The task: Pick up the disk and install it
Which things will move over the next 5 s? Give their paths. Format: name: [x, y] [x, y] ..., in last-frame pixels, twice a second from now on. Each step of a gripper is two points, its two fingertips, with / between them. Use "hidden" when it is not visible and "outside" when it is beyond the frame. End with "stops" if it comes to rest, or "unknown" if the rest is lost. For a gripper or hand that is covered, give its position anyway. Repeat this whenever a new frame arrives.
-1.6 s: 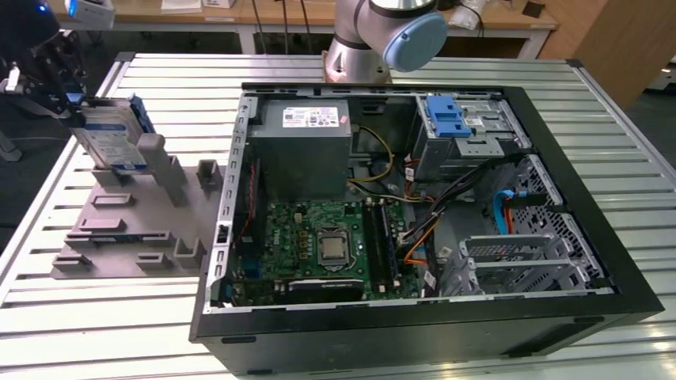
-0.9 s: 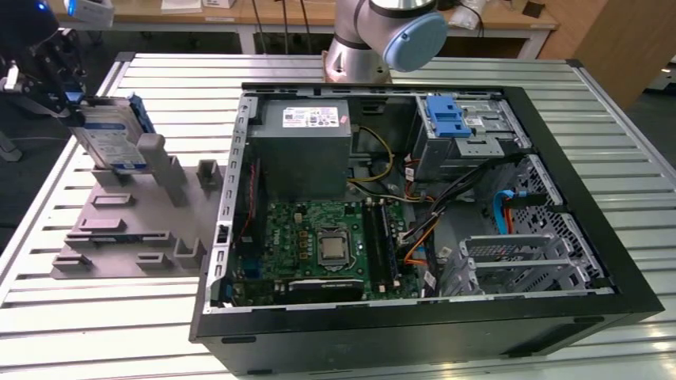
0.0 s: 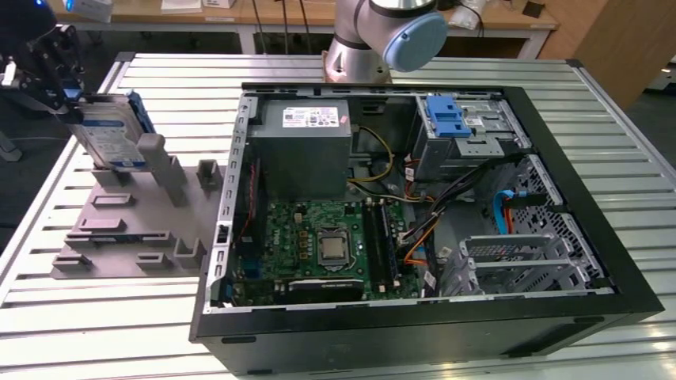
gripper: [82, 109]/[73, 122] [81, 107]/[72, 120] [80, 106]/[71, 119] [79, 104]/[71, 117] [79, 103]/[70, 116] [78, 102]/[70, 115] [78, 101]/[69, 114] [77, 100]/[68, 113] [76, 99]/[68, 112] stops

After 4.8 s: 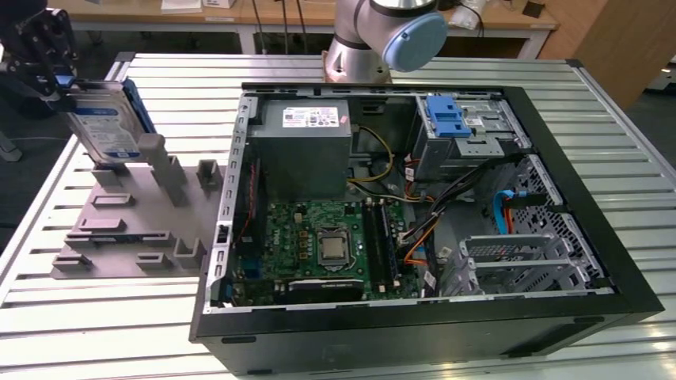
hard disk in blue caddy: [106, 120] [104, 117] [102, 113] [100, 110] [99, 106] [97, 103] [95, 99] [93, 94] [92, 90] [90, 87] [89, 84]
gripper: [75, 96]/[66, 109] [72, 92]/[63, 105] [69, 87]/[59, 100] [66, 82]/[56, 95] [63, 79]/[54, 92] [61, 75]/[51, 87] [58, 70]/[48, 83] [55, 66]/[45, 79] [52, 61]/[41, 74] [49, 57]/[38, 70] [48, 54]/[36, 67]

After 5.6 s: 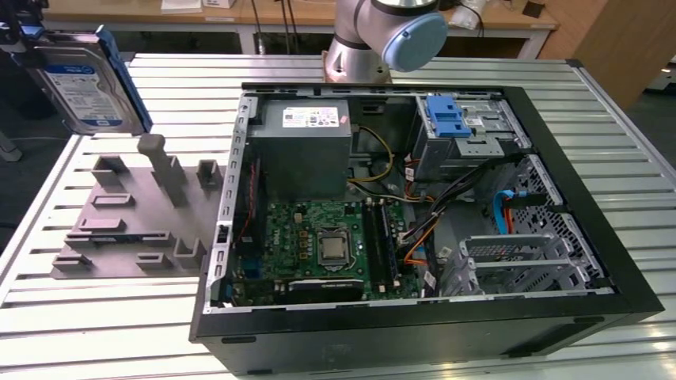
hard disk in blue caddy: [89, 82] [88, 81] [87, 80] [86, 78] [85, 75] [84, 71] [81, 66] [78, 60] [74, 55] [72, 51] [68, 45]
gripper: [46, 52]/[35, 65] [45, 51]/[34, 63] [44, 49]/[33, 62] [43, 47]/[32, 60] [41, 45]/[30, 57] [39, 41]/[27, 53] [35, 35]/[23, 47] [31, 28]/[18, 41] [27, 23]/[14, 35] [23, 17]/[10, 29] [19, 10]/[5, 22]

